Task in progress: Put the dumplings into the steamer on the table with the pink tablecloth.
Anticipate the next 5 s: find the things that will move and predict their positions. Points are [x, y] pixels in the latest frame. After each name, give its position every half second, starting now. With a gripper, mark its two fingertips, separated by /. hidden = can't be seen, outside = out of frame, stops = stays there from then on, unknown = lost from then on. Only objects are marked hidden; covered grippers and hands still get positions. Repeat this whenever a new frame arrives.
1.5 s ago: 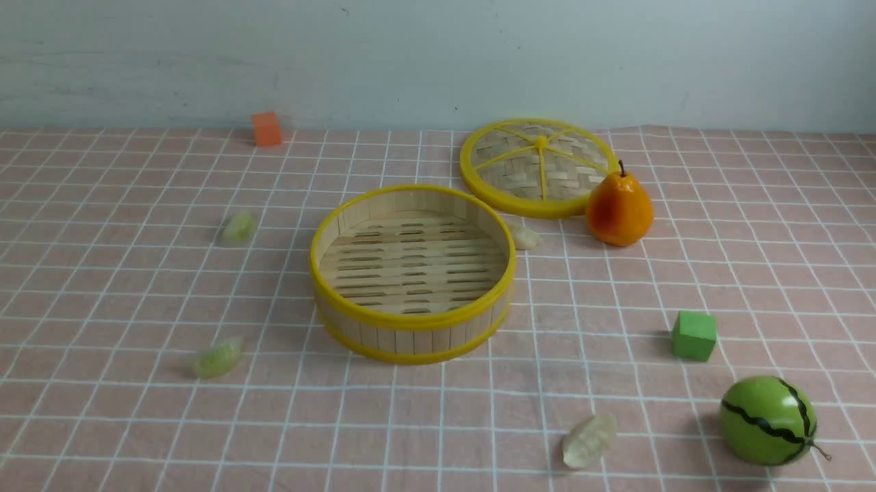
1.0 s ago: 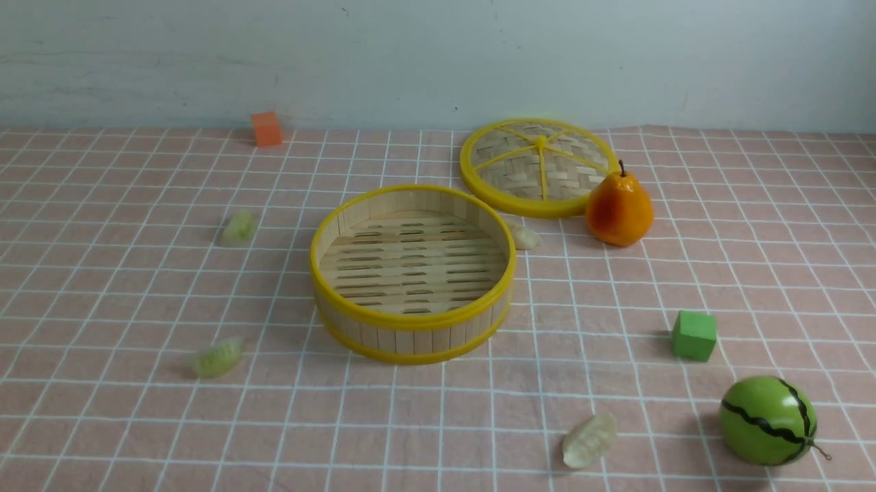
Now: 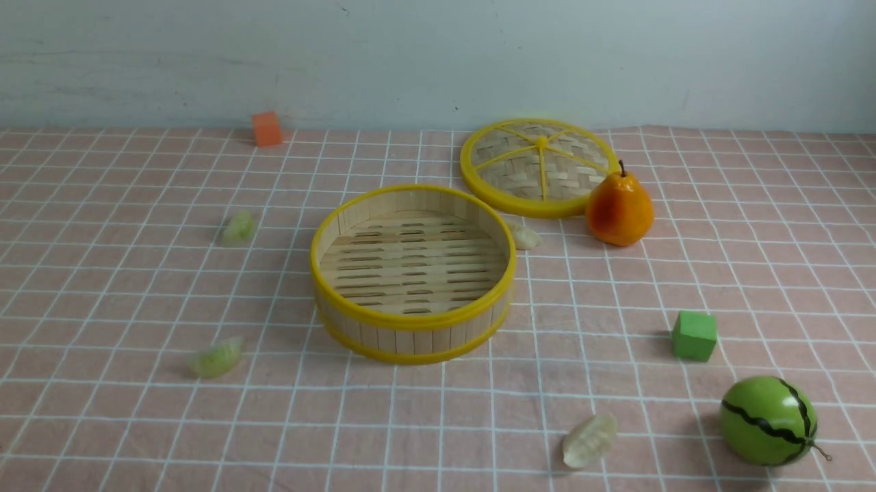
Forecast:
pale green dumpling: [239, 228] [239, 228] [239, 228] [239, 228] [239, 228] hidden hidden [383, 246] [383, 246] [383, 246] hidden
pale green dumpling: [218, 358] [218, 358] [218, 358] [218, 358] [218, 358] [218, 358] [218, 358] [218, 358] [218, 358] [213, 358] [271, 338]
robot's left gripper: outside outside outside [147, 198]/[147, 198] [209, 189]/[251, 189] [241, 222]/[265, 223] [326, 161]/[348, 158] [378, 226]/[414, 228] [214, 270]/[267, 273] [205, 324]/[247, 333] [229, 344]/[247, 346]
robot's right gripper: outside outside outside [781, 401]/[783, 400] [729, 415]/[731, 414] [722, 419]/[725, 418] [716, 417]/[720, 415] [696, 430]/[700, 429] [690, 434]/[695, 433] [688, 432]/[694, 431] [684, 431]/[691, 428]

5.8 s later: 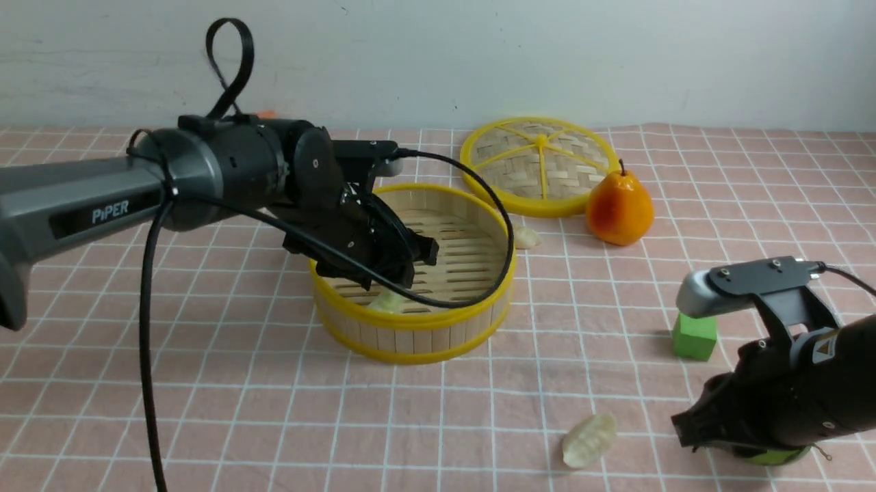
white dumpling: [523, 236] [523, 236] hidden hidden hidden [437, 243] stops
white dumpling: [589, 440] [589, 440] [589, 440] [589, 440] [589, 440] [589, 440] [589, 440] [596, 421] [589, 419] [589, 424] [580, 374]
robot's left gripper: [383, 273]/[421, 276] [271, 77]/[271, 77] [101, 394]/[101, 394] [76, 447]/[76, 447] [107, 454]/[107, 454] [110, 466]/[110, 466] [142, 439]/[142, 439] [159, 453]/[159, 453] stops
robot's right gripper: [682, 430]/[692, 427] [561, 275]/[593, 262] [507, 239]/[535, 227] [524, 229]/[533, 224] [430, 240]/[438, 237] [441, 214]/[484, 203] [613, 414]/[658, 400] [590, 396]/[606, 391] [588, 395]/[614, 383] [561, 421]/[605, 416] [556, 371]/[579, 365]

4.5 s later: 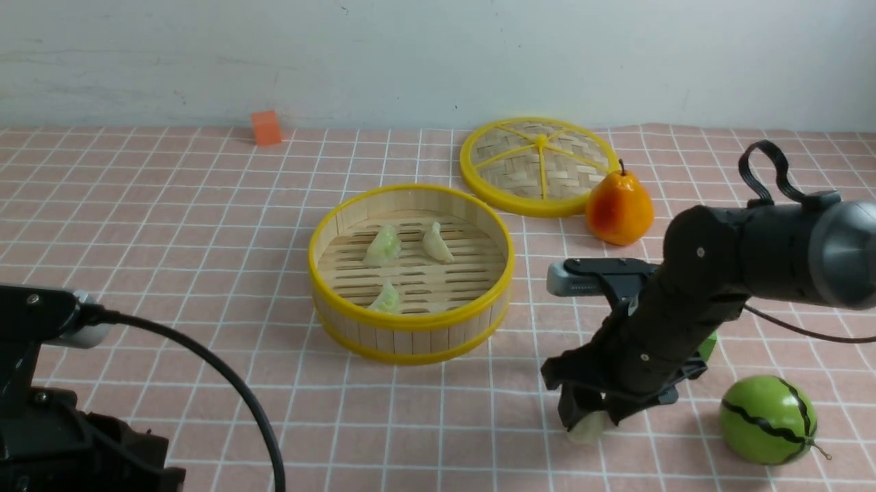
white dumpling: [589, 424] [580, 374] [483, 319] [439, 286] [435, 279] stops
robot's left gripper: [158, 453]/[160, 453] [160, 452]/[163, 452] [162, 452]/[164, 452] [161, 452]/[166, 452] [161, 452]/[166, 452] [160, 452]/[167, 453] [159, 452]/[168, 453] [159, 452]/[168, 453] [157, 454]/[168, 455] [156, 454]/[169, 455] [114, 478]/[129, 480]
robot's right gripper: [561, 421]/[605, 416] [556, 371]/[579, 365] [428, 255]/[448, 247] [419, 226]/[467, 200] outside outside outside outside outside outside outside

